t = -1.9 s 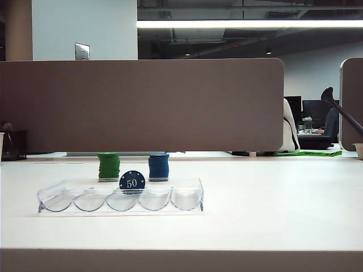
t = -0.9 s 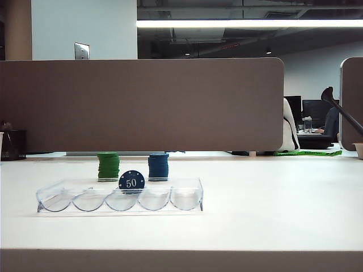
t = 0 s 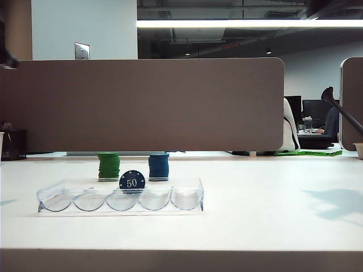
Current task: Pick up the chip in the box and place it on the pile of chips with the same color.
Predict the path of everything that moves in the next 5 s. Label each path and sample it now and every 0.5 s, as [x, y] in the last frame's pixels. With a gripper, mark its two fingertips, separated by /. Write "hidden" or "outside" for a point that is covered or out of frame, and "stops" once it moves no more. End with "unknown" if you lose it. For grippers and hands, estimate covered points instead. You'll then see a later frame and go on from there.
robot's left gripper: [17, 63]/[19, 63] [37, 82]/[38, 81] [41, 79]/[45, 79] [44, 80]/[47, 80] [45, 82]/[46, 82] [44, 86]/[45, 86] stops
robot's right gripper: [299, 22]/[299, 22] [214, 67]/[215, 67] [164, 105]/[164, 105] [150, 112]/[156, 114] [154, 131]/[163, 130] [148, 153]/[156, 153] [139, 160]/[147, 160] [139, 160]/[145, 159] [136, 158]/[142, 158] [135, 174]/[141, 173] [132, 167]/[138, 165]

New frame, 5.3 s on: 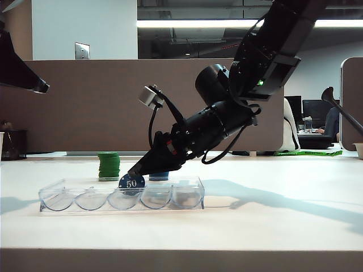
blue 50 poker chip: [132, 184] [132, 184] [132, 184] [133, 184] [132, 184] [132, 184] [132, 184] [131, 171] [130, 130] [152, 114] [166, 127]
robot's right gripper: [130, 170]/[137, 168] [130, 172]/[137, 171] [132, 174]/[137, 173] [131, 172]/[134, 172] [129, 170]/[132, 170] [127, 167]/[130, 167] [127, 166]/[129, 166] [127, 163]/[128, 163] [131, 113]/[131, 113] [154, 99]/[154, 99] [170, 131]/[171, 132]

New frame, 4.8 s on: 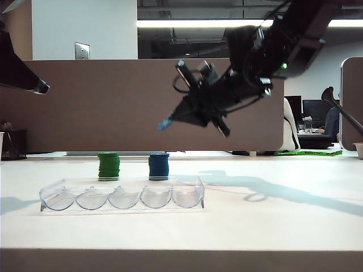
blue 50 poker chip: [164, 124] [168, 133] [171, 133] [169, 144] [166, 145] [161, 146] [159, 146] [160, 148] [161, 149] stops
robot's right gripper: [171, 117]/[171, 118] [177, 128]/[177, 129] [176, 130]/[177, 131] [175, 138]/[175, 139] [173, 141]/[174, 142] [168, 141]/[168, 141] [168, 141]/[168, 141] [167, 139]/[169, 144] [166, 137]/[170, 145] [165, 137]/[168, 144] [166, 137]/[170, 147]

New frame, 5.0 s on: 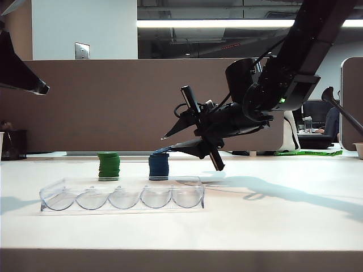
robot's left gripper: [43, 90]/[44, 90] [44, 89]/[45, 89] [44, 89]/[45, 89] [45, 89]/[45, 89] [45, 89]/[46, 89] [44, 90]/[45, 90] [44, 91]/[45, 91] [43, 92]/[44, 92] [44, 92]/[45, 92] [41, 88]/[42, 88] [31, 59]/[32, 58]
robot's right gripper: [166, 137]/[170, 147] [167, 142]/[173, 155] [164, 135]/[170, 149] [162, 134]/[168, 148] [165, 136]/[172, 150] [166, 137]/[173, 150] [163, 135]/[173, 154] [160, 135]/[172, 156] [174, 138]/[188, 160] [202, 101]/[202, 101] [268, 77]/[268, 77]

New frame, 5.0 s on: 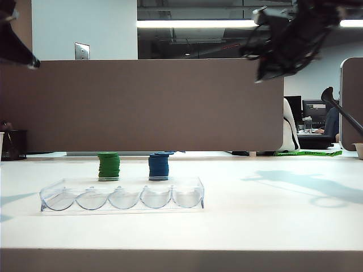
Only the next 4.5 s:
robot's left gripper: [34, 62]/[35, 62] [5, 53]/[6, 53] outside outside outside outside outside stops
robot's right gripper: [260, 79]/[260, 79] [345, 56]/[346, 56] outside outside outside outside outside stops

